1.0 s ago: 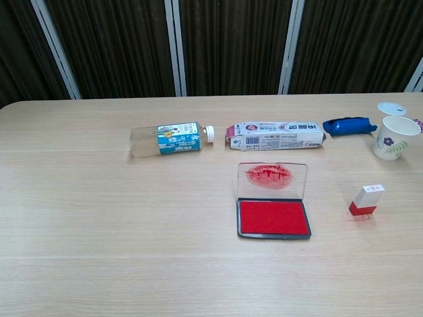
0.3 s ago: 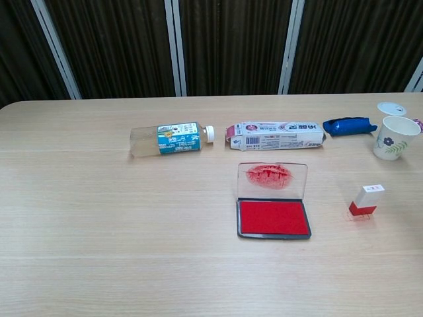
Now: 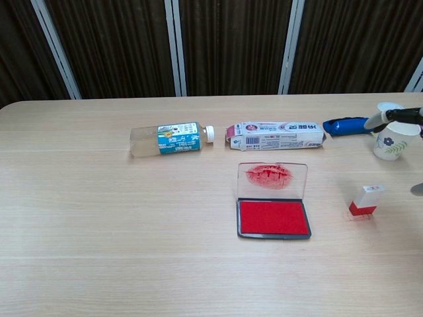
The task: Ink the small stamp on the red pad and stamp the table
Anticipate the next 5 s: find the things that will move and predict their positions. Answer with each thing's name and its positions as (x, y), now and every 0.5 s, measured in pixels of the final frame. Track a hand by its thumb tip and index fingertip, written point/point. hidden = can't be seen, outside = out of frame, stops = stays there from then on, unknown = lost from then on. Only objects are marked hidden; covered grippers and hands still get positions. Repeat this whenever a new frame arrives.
small white and red stamp: (366, 200) (366, 200) (366, 200) (366, 200) (364, 190) (319, 174) (284, 191) (278, 204) (281, 209) (281, 209) (305, 177)
robot hand: (412, 190)/(366, 127) (382, 200)/(353, 168) (377, 204)/(354, 184) (373, 200)/(361, 188) (367, 186)/(359, 179) (325, 172)/(315, 164) (288, 190)/(278, 182) (281, 203)/(272, 195) (283, 209)/(274, 201) (283, 209)/(274, 201) (309, 175)/(301, 167)

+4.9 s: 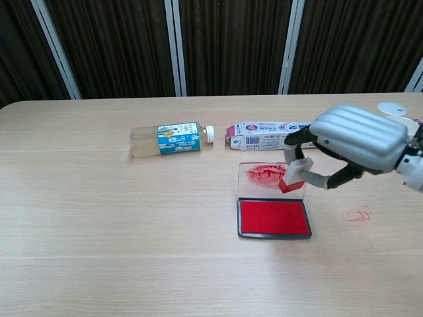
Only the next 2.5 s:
small white and red stamp: (295, 176) (343, 183) (354, 193) (353, 196) stops
robot hand: (300, 174)/(292, 166) (346, 181)/(338, 174) (357, 191)/(349, 184) (362, 199)/(350, 186) (361, 186)/(349, 171) outside

